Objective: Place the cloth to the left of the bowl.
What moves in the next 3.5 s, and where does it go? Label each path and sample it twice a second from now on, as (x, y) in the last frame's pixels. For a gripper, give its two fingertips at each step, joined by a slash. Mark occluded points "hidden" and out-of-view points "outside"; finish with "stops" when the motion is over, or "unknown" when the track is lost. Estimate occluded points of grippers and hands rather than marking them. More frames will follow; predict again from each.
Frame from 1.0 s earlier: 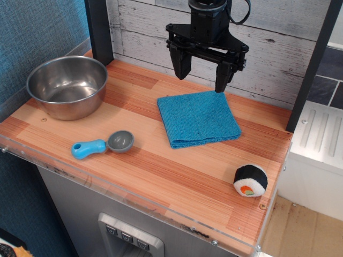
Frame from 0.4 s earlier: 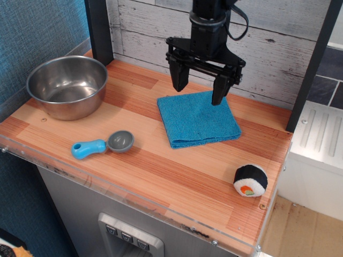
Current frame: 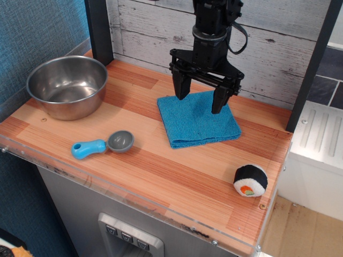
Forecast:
folded blue cloth: (198, 119) (198, 119) (198, 119) (181, 113) (159, 102) (148, 96) stops
black robot gripper: (181, 100)/(215, 114) (177, 117)/(210, 130) (178, 119)/(210, 132) (162, 114)/(193, 124) (141, 103)/(172, 110) (130, 98)/(161, 104) (129, 85)/(162, 90) (128, 73)/(163, 77)

